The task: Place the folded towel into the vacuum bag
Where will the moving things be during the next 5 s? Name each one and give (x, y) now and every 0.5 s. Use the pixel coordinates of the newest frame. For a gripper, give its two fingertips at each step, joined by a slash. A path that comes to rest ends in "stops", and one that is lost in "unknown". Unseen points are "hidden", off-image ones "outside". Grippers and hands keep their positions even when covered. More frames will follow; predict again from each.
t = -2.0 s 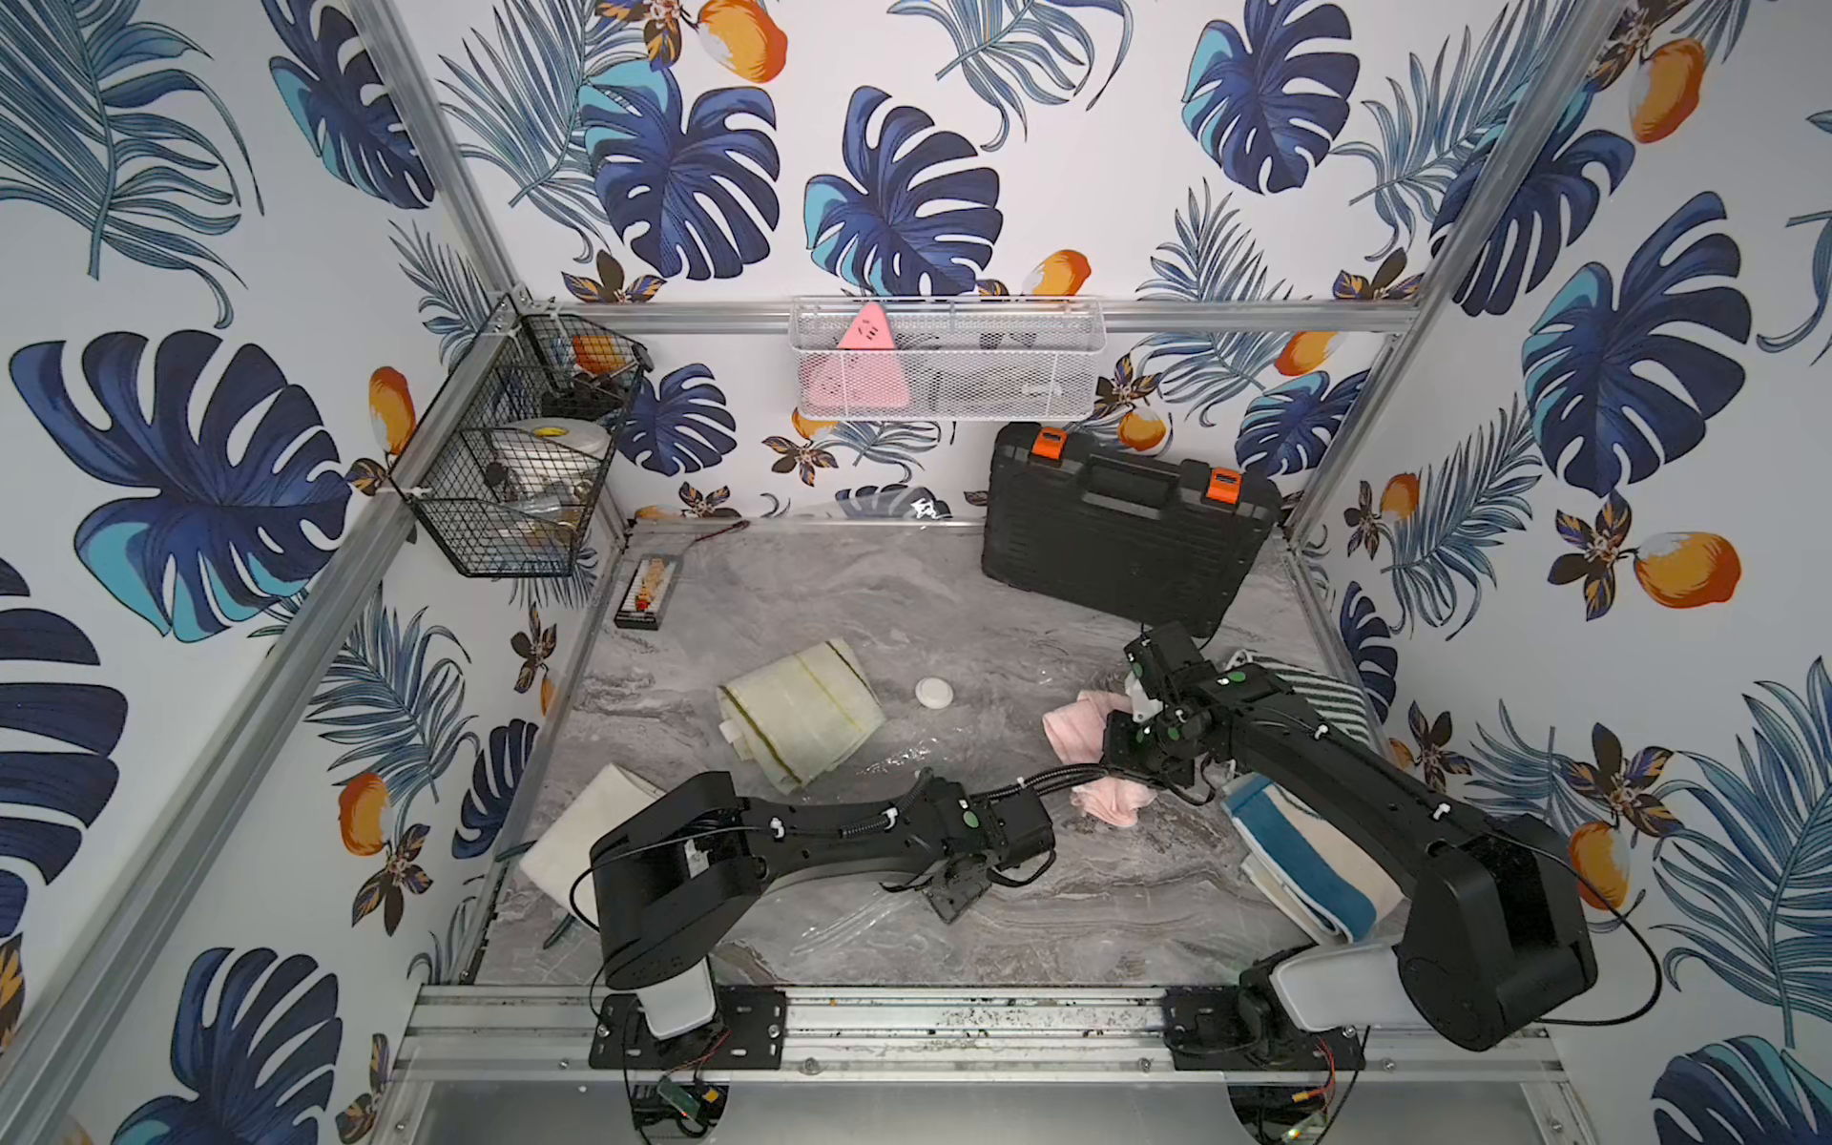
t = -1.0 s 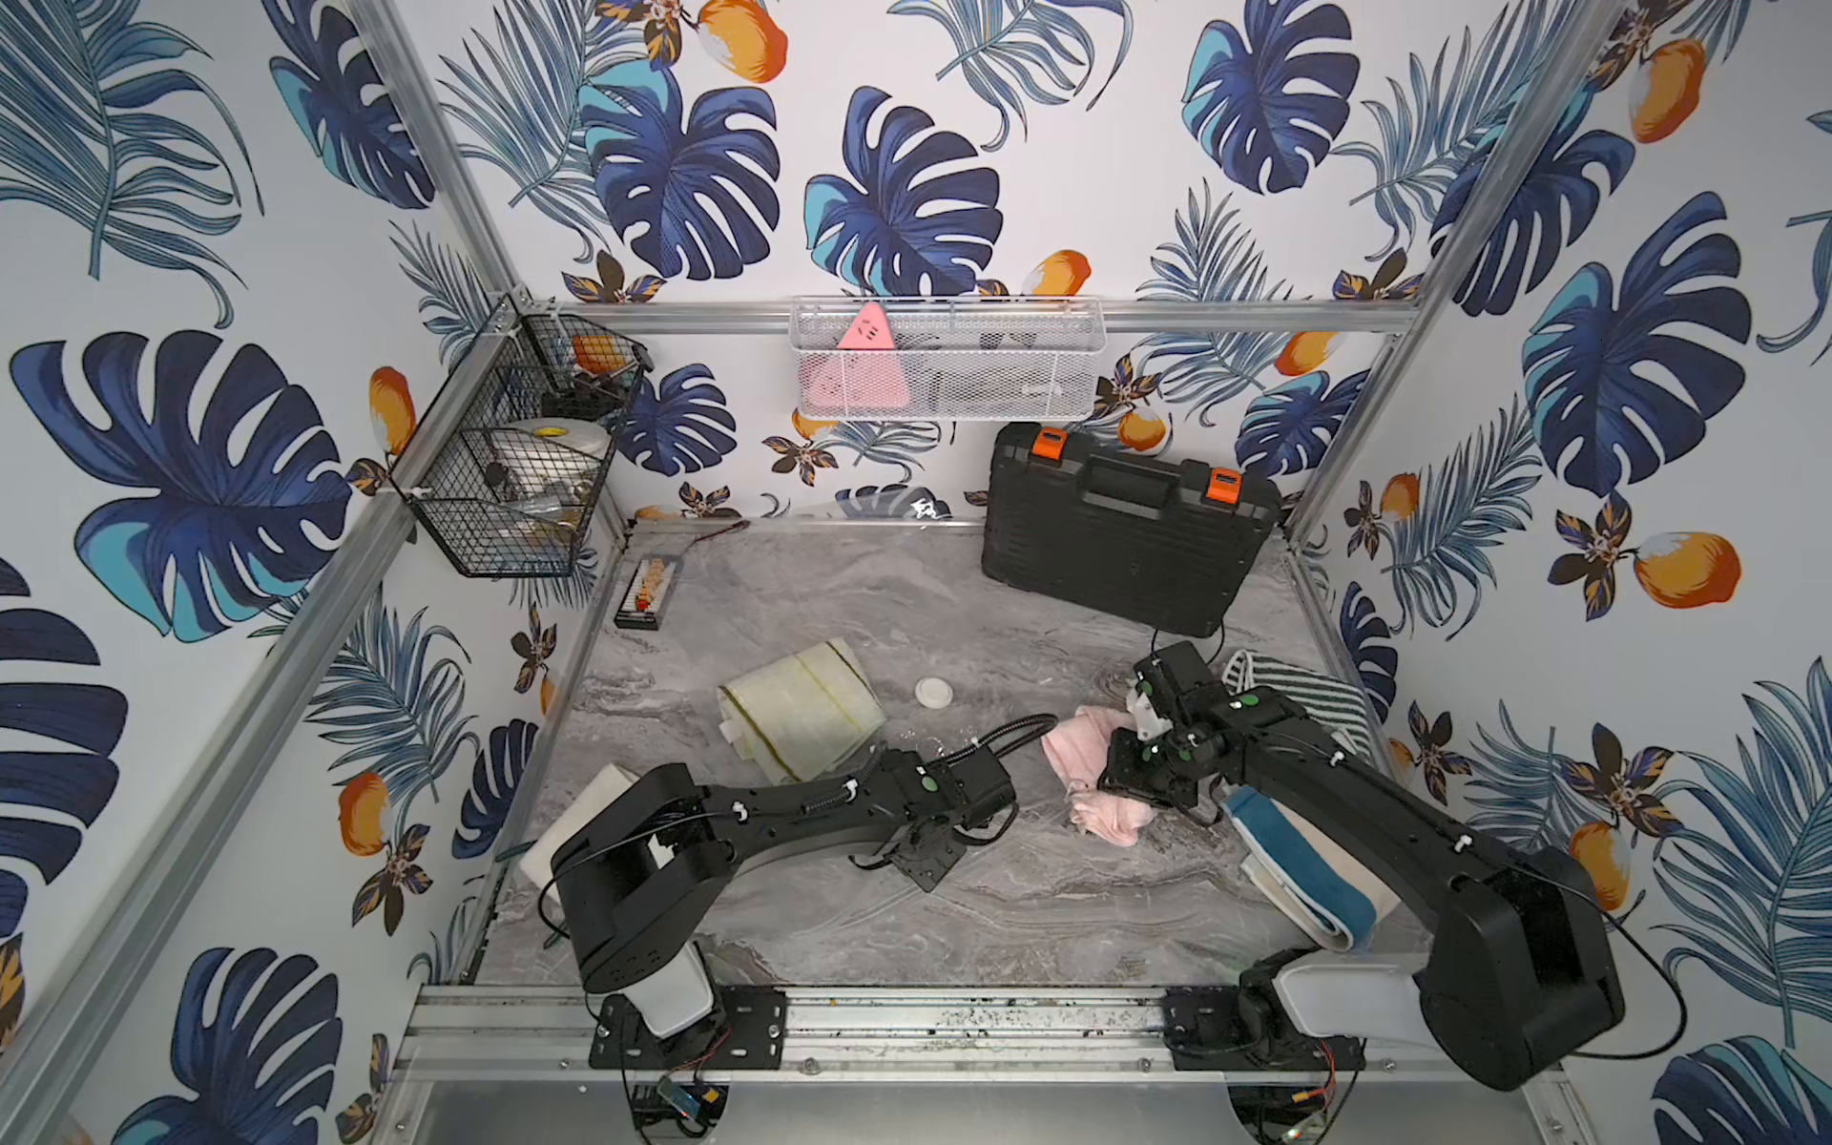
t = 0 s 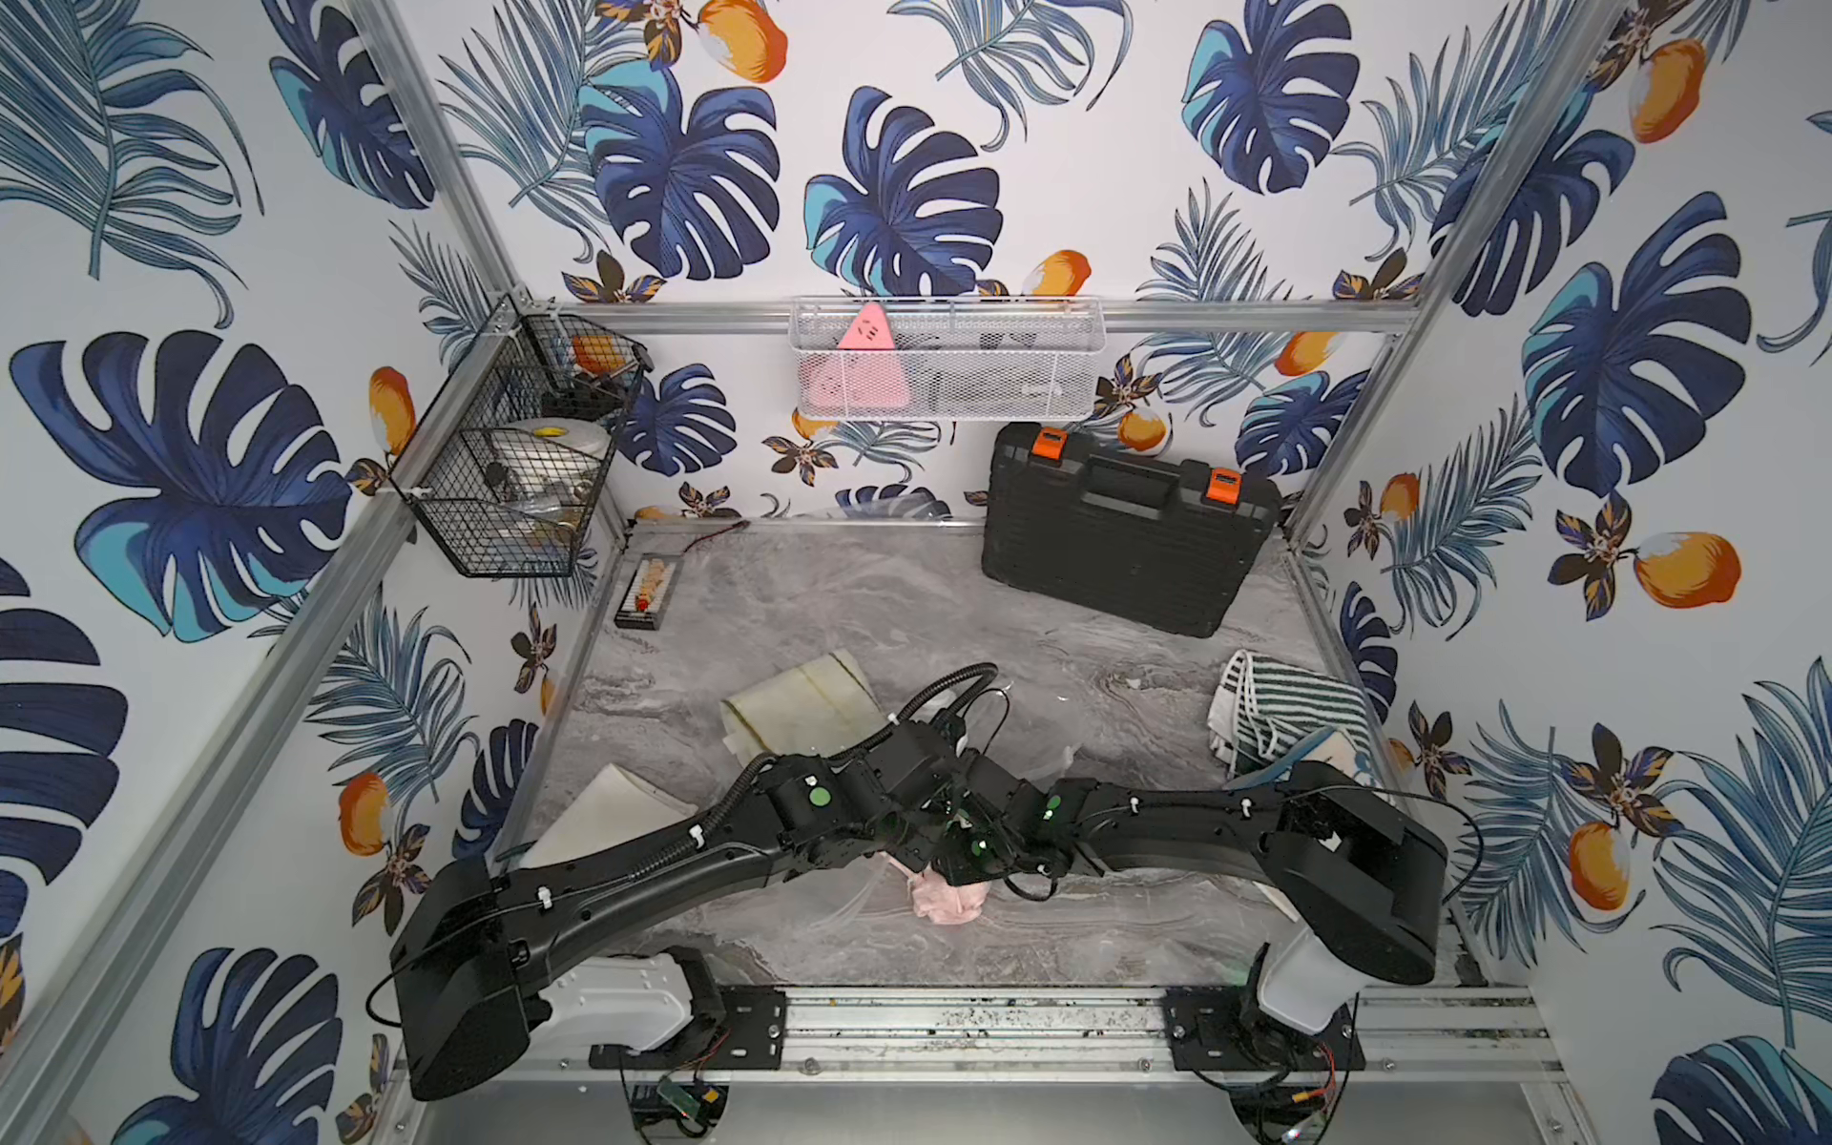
pink towel: (948, 864) (964, 860) (973, 851) (954, 830) (953, 822) (960, 824) (957, 823) (958, 825) (919, 803) (912, 819) (923, 844)
robot's left gripper: (927, 810)/(929, 811) (938, 790)/(940, 791) (945, 815)/(947, 816) (954, 818)/(956, 818) (955, 817)/(957, 818) (962, 818)/(964, 818) (965, 821)/(966, 822) (966, 821)/(968, 822) (969, 826)/(971, 827) (978, 817)/(979, 818) (987, 835)/(989, 836)
robot's right gripper: (934, 865)/(949, 862) (917, 846)/(968, 842) (1004, 870)/(1038, 892) (957, 846)/(960, 849) (971, 832)/(995, 849) (1000, 858)/(1030, 879) (974, 843)/(991, 860) (979, 823)/(1003, 845) (954, 822)/(954, 822) (945, 821)/(946, 821) (958, 839)/(959, 840)

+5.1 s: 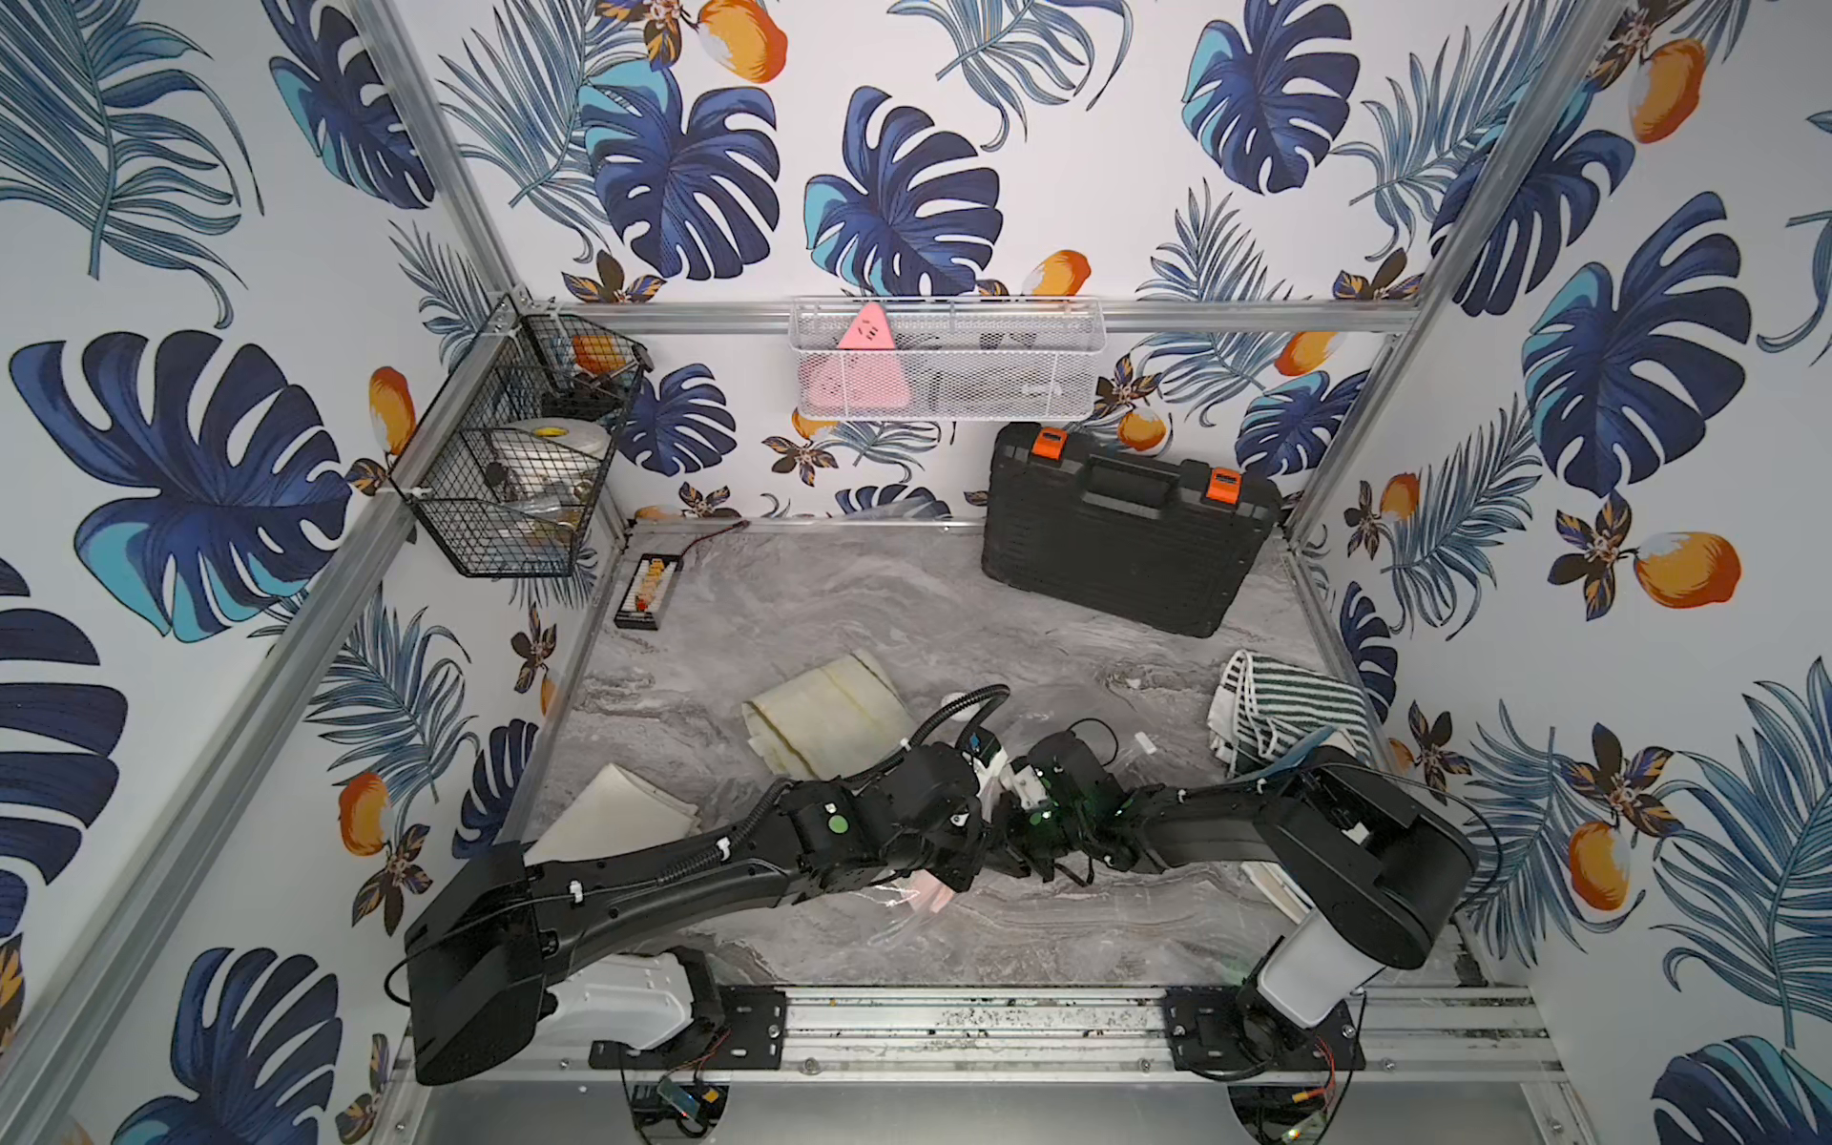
pink towel: (925, 847) (933, 847) (940, 841) (947, 835) (956, 829) (968, 824) (978, 827) (972, 828) (935, 832) (898, 824) (867, 804)
pale green folded towel: (830, 721) (827, 713) (832, 719) (838, 725) (842, 731) (846, 736) (847, 737) (842, 732) (834, 725) (816, 714) (793, 701)
robot's left gripper: (988, 838)/(989, 838) (962, 820)/(1003, 853) (984, 840)/(984, 840) (999, 824)/(1000, 826) (1008, 825)/(1009, 826) (1005, 812)/(1007, 813) (998, 824)/(999, 826) (998, 832)/(998, 833) (997, 825)/(998, 826) (991, 827)/(992, 828) (969, 803)/(970, 804)
robot's right gripper: (960, 852)/(966, 858) (960, 838)/(980, 858) (981, 840)/(1003, 862) (961, 822)/(962, 822) (975, 788)/(976, 789) (999, 782)/(1000, 784) (1021, 815)/(1056, 847) (991, 810)/(1002, 821) (969, 821)/(970, 823) (912, 822)/(913, 825) (863, 808)/(864, 810)

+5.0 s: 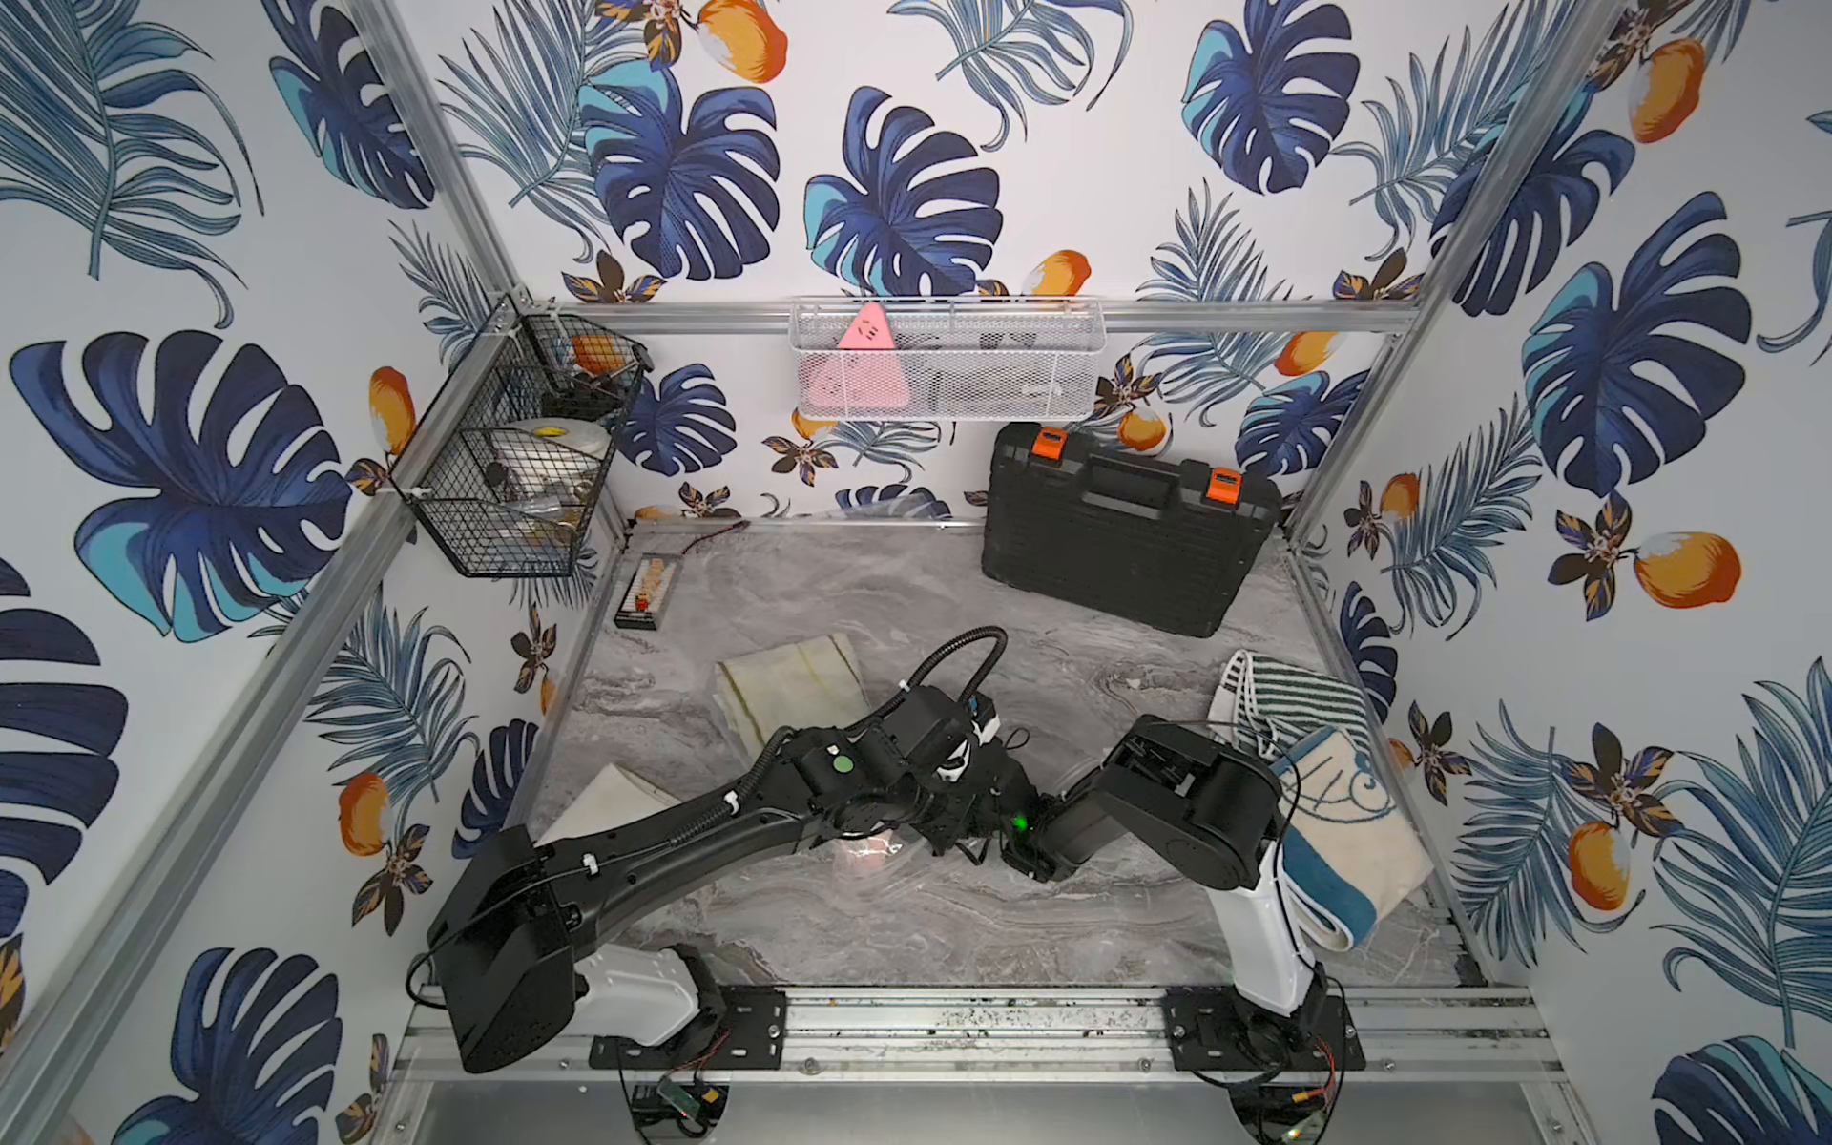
pink towel: (867, 804) (859, 796) (859, 801) (857, 802) (855, 803) (853, 804) (849, 806) (845, 806) (838, 804) stops
robot's left gripper: (969, 803)/(970, 804) (956, 796)/(957, 796) (962, 799)/(966, 802) (951, 800)/(955, 802) (922, 777)/(945, 788) (927, 744)/(951, 748) (949, 736)/(971, 738) (913, 772)/(934, 775) (916, 784)/(939, 789) (973, 804)/(998, 816) (978, 806)/(1003, 820)
robot's right gripper: (863, 808)/(864, 810) (860, 786)/(861, 788) (850, 789)/(852, 792) (842, 793)/(843, 795) (874, 797)/(902, 827) (996, 824)/(1036, 855) (1030, 743)/(1072, 754) (1018, 779)/(1054, 789) (1071, 757)/(1118, 773) (1236, 775)/(1314, 813) (1238, 818)/(1290, 853)

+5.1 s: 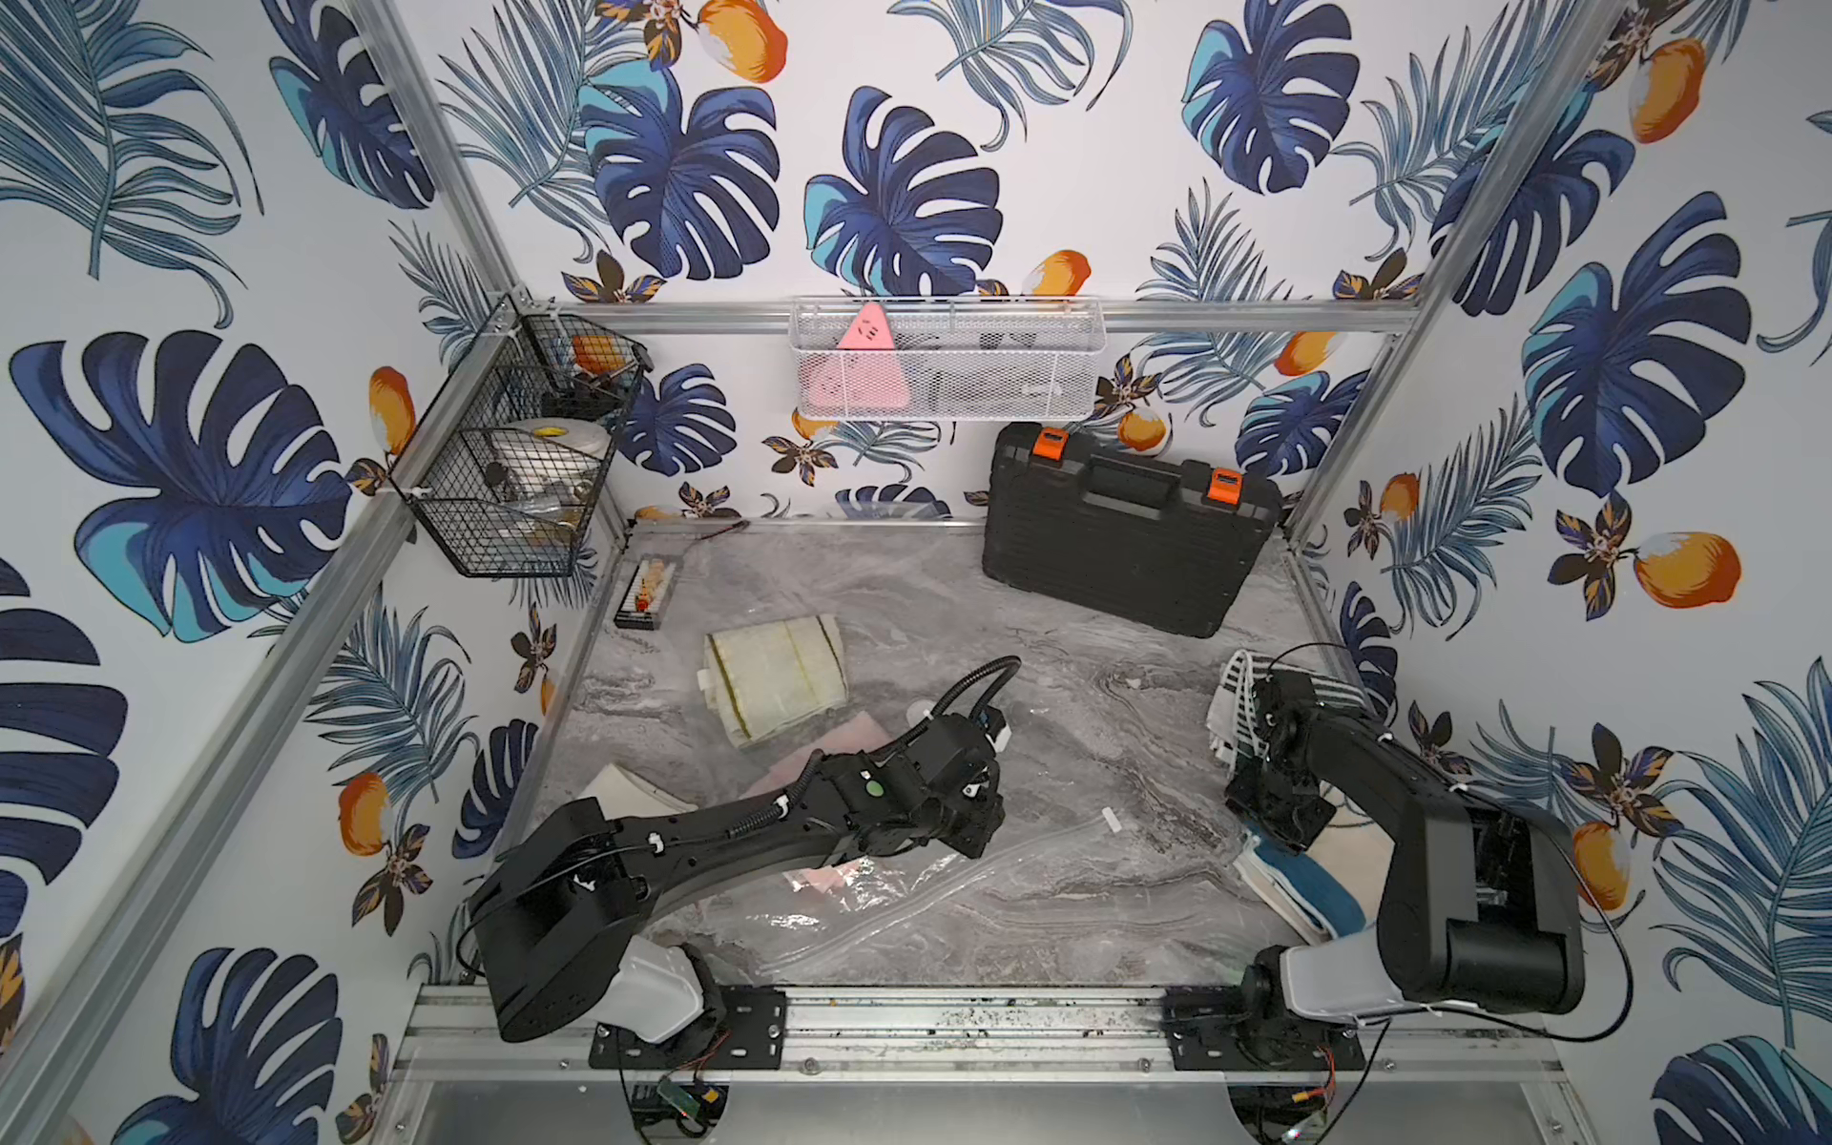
cream towel with blue stripe: (1323, 862) (1248, 799) (967, 776) (961, 782) (954, 789) (955, 788) (951, 779) (944, 771) (938, 784) (941, 805) (953, 823)
robot's left gripper: (976, 804)/(1002, 818) (971, 786)/(996, 798) (867, 710)/(893, 709) (806, 730)/(852, 721) (840, 804)/(890, 795) (884, 781)/(911, 774) (915, 740)/(918, 741) (926, 749)/(927, 752) (931, 751)/(932, 755) (938, 777)/(939, 781) (947, 780)/(948, 784)
robot's right gripper: (1247, 824)/(1278, 846) (1229, 762)/(1232, 764) (1000, 786)/(1006, 783) (974, 762)/(1018, 755) (983, 755)/(1027, 757) (983, 777)/(1026, 779) (1007, 738)/(1045, 749) (1006, 725)/(1033, 722) (976, 780)/(993, 722) (989, 782)/(995, 708) (982, 790)/(980, 773)

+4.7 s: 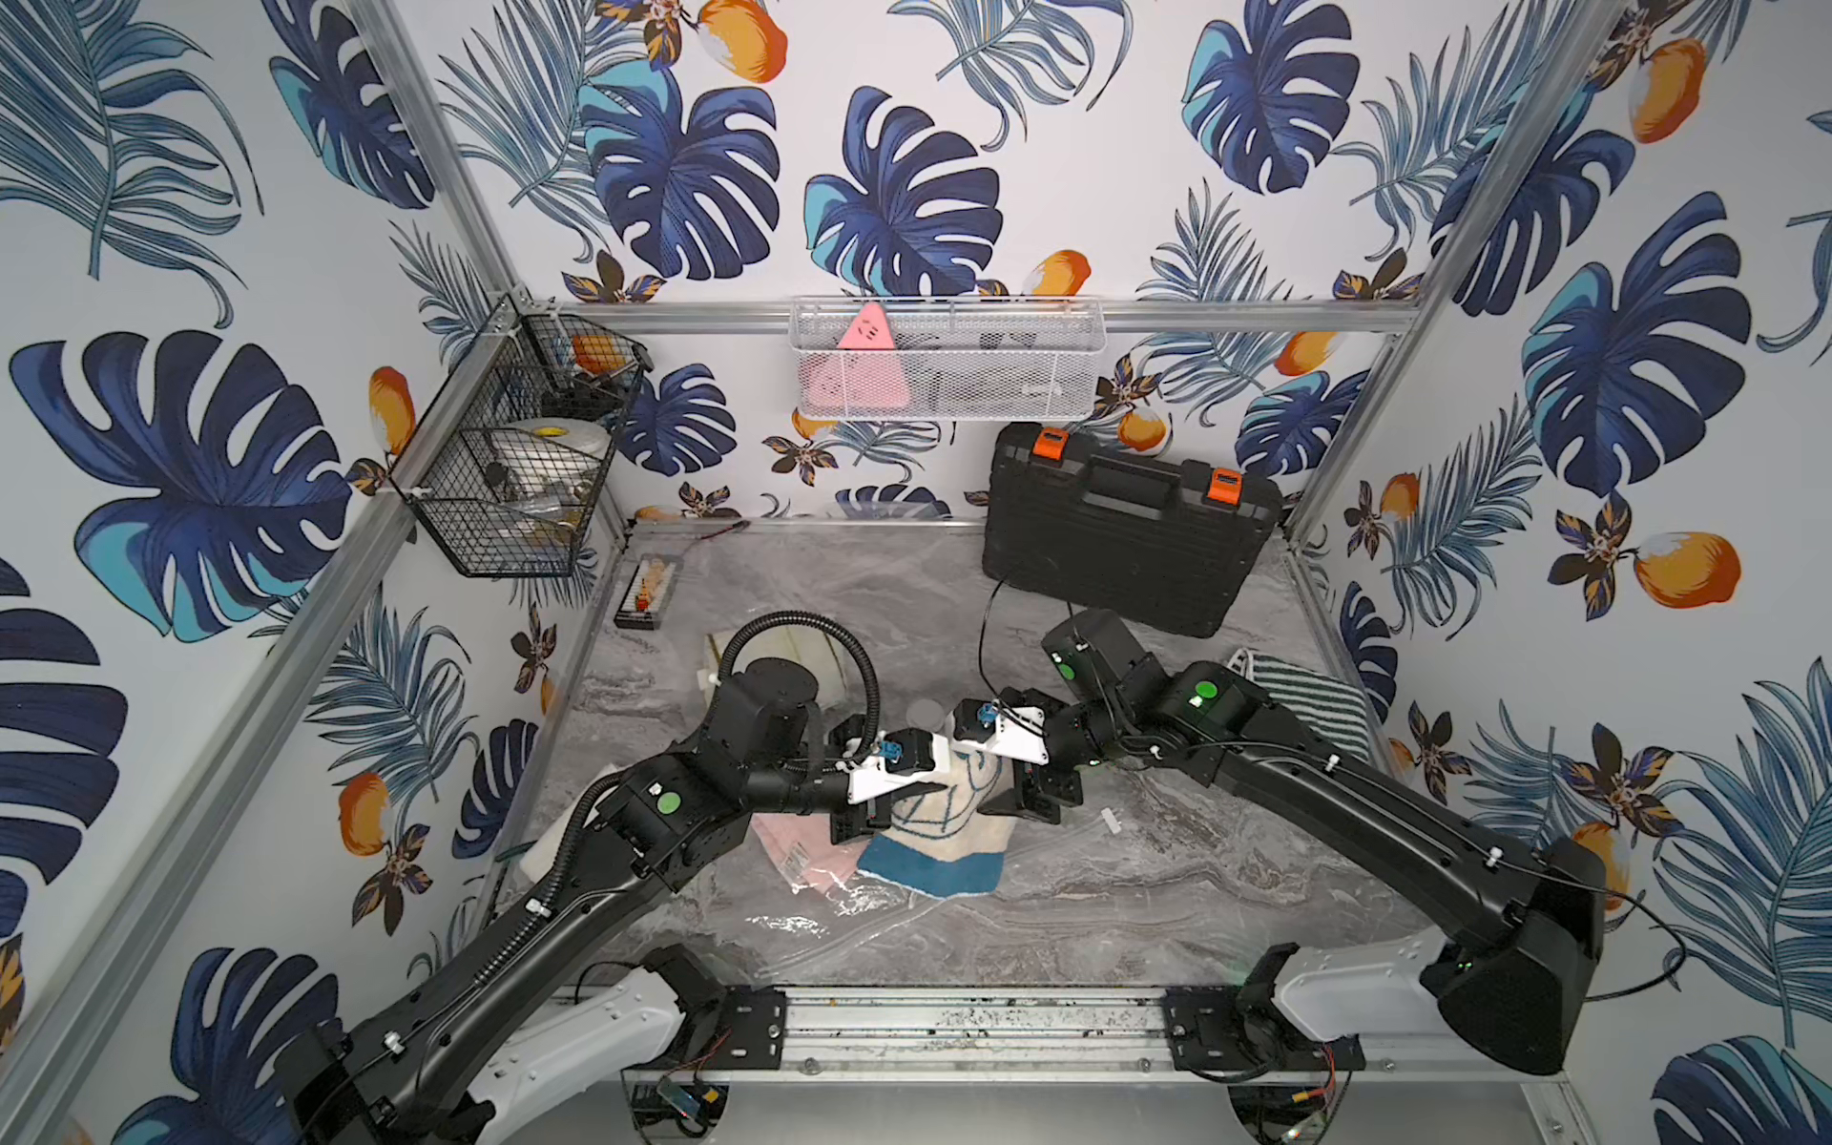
cream towel with blue stripe: (945, 813) (959, 830) (985, 807) (985, 773) (985, 761) (985, 766) (1022, 779) stops
robot's left gripper: (944, 781)/(945, 785) (949, 777)/(950, 786) (924, 730)/(935, 740) (864, 687)/(886, 688) (899, 691)/(932, 696) (922, 734)/(953, 734) (950, 787)/(976, 785) (974, 770)/(996, 771) (1001, 774)/(1019, 775) (964, 771)/(981, 772) (987, 789)/(1001, 788)
robot's right gripper: (980, 808)/(977, 738) (999, 806)/(998, 801) (1008, 775)/(1009, 772) (1012, 690)/(1053, 662) (1072, 709)/(1110, 720) (1013, 787)/(1052, 812) (1035, 757)/(1069, 780) (1041, 767)/(1081, 786) (1013, 763)/(1021, 767) (1010, 780)/(1019, 782) (995, 778)/(1023, 775)

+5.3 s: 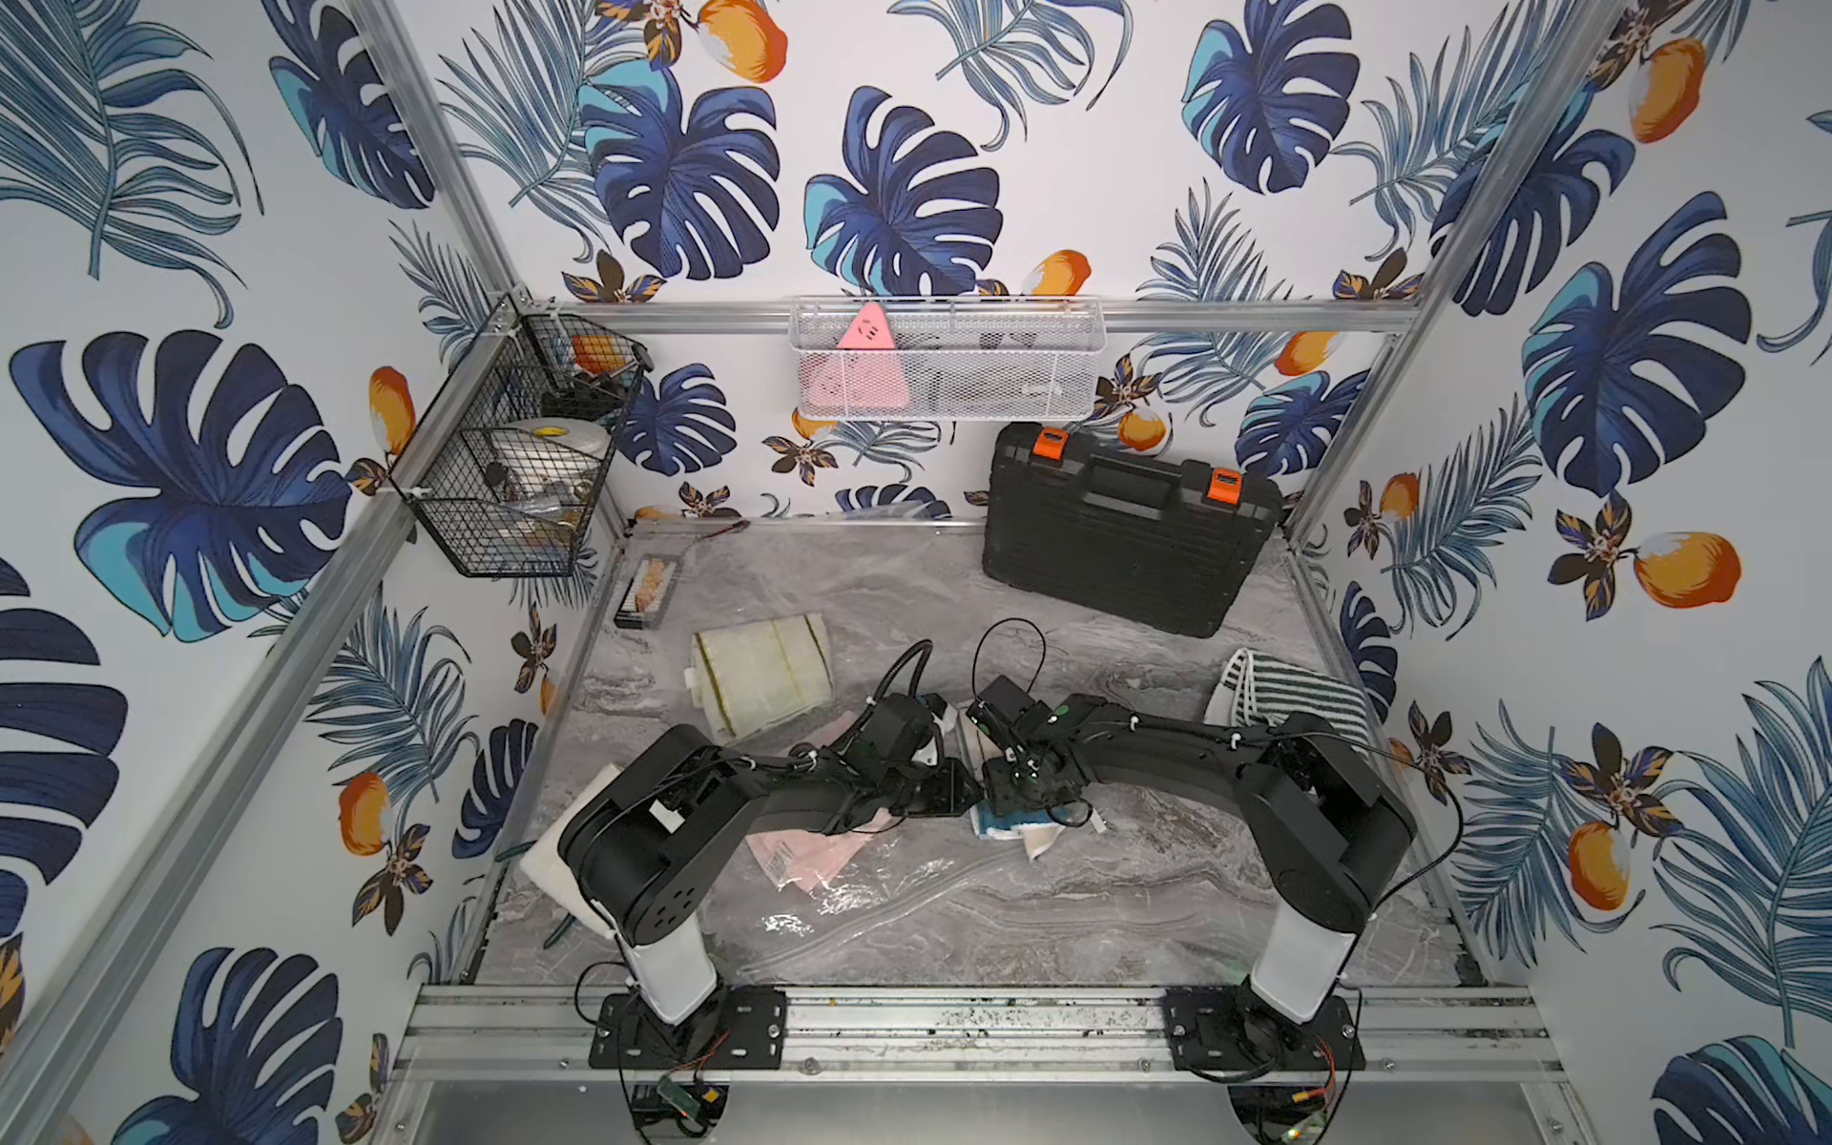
pink towel: (824, 810) (836, 806) (841, 799) (840, 792) (840, 788) (844, 790) (844, 784) (852, 799) (872, 807) (884, 807) (890, 807)
cream towel with blue stripe: (1019, 779) (1039, 767) (1060, 798) (1067, 840) (1060, 874) (990, 882) (1013, 850) (1008, 887) (1021, 888) (1030, 879) (1036, 873)
clear plastic vacuum bag: (867, 787) (875, 781) (879, 779) (879, 779) (879, 779) (879, 779) (879, 776) (882, 785) (892, 791) stops
pale green folded towel: (761, 676) (769, 672) (773, 670) (773, 670) (773, 670) (773, 670) (773, 670) (779, 680) (786, 688) stops
robot's left gripper: (967, 794)/(981, 793) (924, 774)/(961, 776) (964, 855)/(1006, 893) (963, 839)/(980, 861) (985, 793)/(986, 794) (977, 776)/(978, 777) (978, 789)/(980, 790) (981, 814)/(982, 815) (1006, 801)/(1007, 802) (1024, 807)/(1025, 809) (1027, 828)/(1028, 829)
robot's right gripper: (999, 809)/(1042, 799) (1030, 770)/(1039, 769) (1101, 767)/(1112, 768) (1109, 784)/(1120, 785) (1050, 889)/(1061, 887) (987, 876)/(997, 873) (1000, 852)/(1010, 850) (975, 910)/(984, 908) (1018, 899)/(1027, 901) (1008, 860)/(1040, 869) (1053, 876)/(1095, 898)

